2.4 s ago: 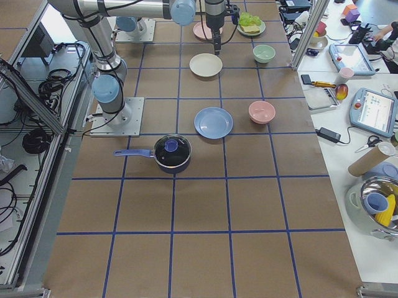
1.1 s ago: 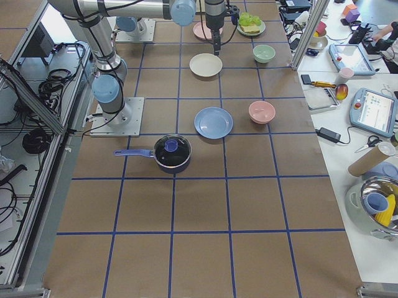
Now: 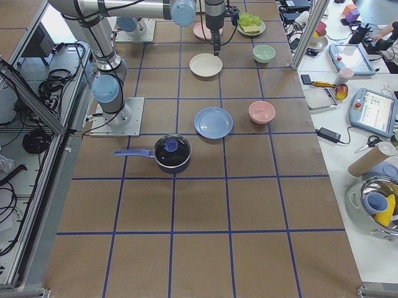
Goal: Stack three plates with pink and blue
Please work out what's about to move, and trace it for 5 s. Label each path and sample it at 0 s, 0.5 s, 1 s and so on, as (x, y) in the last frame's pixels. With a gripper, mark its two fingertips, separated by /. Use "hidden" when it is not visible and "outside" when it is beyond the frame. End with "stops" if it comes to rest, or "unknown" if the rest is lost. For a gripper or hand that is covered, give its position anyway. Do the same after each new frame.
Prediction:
right gripper (near arm): (216, 56)/(216, 53) (216, 57)/(216, 54) (216, 59)/(216, 56) (215, 60)/(215, 57) (217, 84)/(217, 80) (219, 109)/(219, 106) (219, 131)/(219, 127) (218, 146)/(218, 142) (217, 144)/(217, 139) (218, 141)/(218, 136) (223, 137)/(223, 134)

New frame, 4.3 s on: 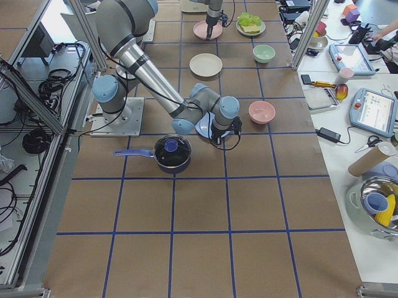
blue plate: (213, 122) (216, 120) (220, 117) (223, 113) stops
pink plate: (208, 30) (211, 29) (215, 28) (220, 28) (220, 31) (216, 39) (211, 48) (206, 57) (205, 58) (204, 60) (204, 61)
right gripper (near arm): (216, 142)/(216, 137) (221, 138)/(221, 135) (225, 135)/(225, 132) (228, 131)/(228, 129) stops
left gripper (far arm): (208, 40)/(208, 37) (210, 39)/(210, 37) (212, 38)/(212, 36) (215, 38)/(215, 36) (214, 42)/(214, 40) (209, 51)/(209, 49) (206, 61)/(206, 59) (203, 71)/(203, 68) (203, 73)/(203, 70) stops

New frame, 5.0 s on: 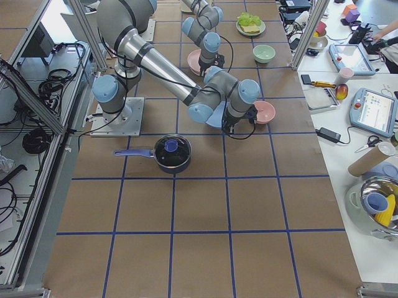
blue plate: (223, 112) (223, 111) (223, 111) (223, 109) (224, 104) (225, 99) (226, 94) (220, 83) (215, 72) (212, 66) (209, 64)
right gripper (near arm): (228, 130)/(228, 128) (227, 130)/(227, 127) (227, 129)/(227, 126) (227, 127)/(227, 125) (227, 122)/(227, 120) (228, 117)/(228, 114) (227, 111)/(227, 108) (221, 98)/(221, 96) (215, 86)/(215, 83) (211, 78)/(211, 75) (208, 74)/(208, 71)
left gripper (far arm): (201, 76)/(201, 73) (203, 76)/(203, 74) (204, 77)/(204, 74) (205, 74)/(205, 71) (211, 58)/(211, 55) (216, 42)/(216, 39) (221, 27)/(221, 25) outside outside outside outside

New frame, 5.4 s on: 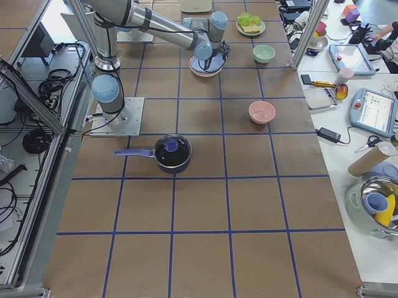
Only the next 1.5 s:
right gripper (near arm): (206, 70)/(206, 67) (210, 65)/(210, 62) (214, 59)/(214, 56) (216, 57)/(216, 53)

